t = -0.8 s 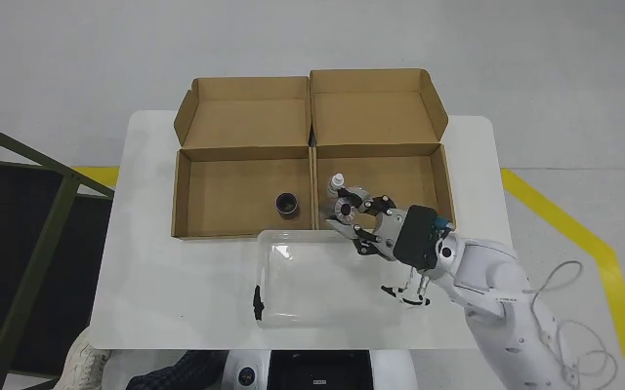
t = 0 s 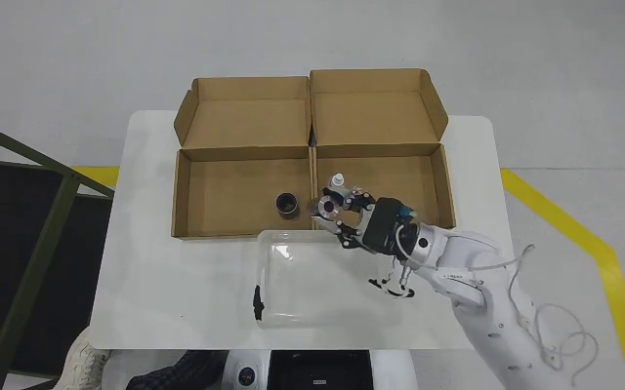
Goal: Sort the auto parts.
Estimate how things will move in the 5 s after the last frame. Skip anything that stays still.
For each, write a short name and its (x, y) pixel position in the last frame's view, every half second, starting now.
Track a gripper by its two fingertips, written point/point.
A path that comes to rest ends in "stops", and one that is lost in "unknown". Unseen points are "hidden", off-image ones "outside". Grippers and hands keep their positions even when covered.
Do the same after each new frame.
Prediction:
silver metal bushing: (328, 207) (303, 195) (289, 182) (285, 177) hidden hidden hidden hidden hidden (287, 177) (287, 177)
robot's right gripper: (312, 216)/(321, 194) (288, 203)/(297, 184) (278, 188)/(286, 171) (277, 181)/(285, 165) (276, 177)/(285, 163) (277, 178)/(285, 164) (273, 182)/(285, 162) (265, 182)/(278, 158) (259, 195)/(279, 156) (314, 206)/(349, 155) (374, 215)/(430, 165)

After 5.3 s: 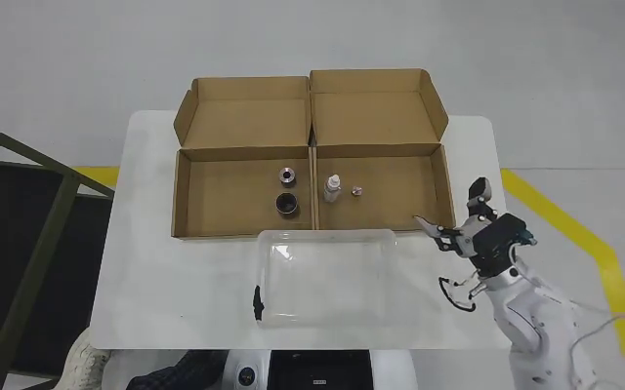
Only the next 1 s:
robot's right gripper: (411, 220)/(471, 178) (438, 234)/(502, 198) (440, 235)/(503, 200)

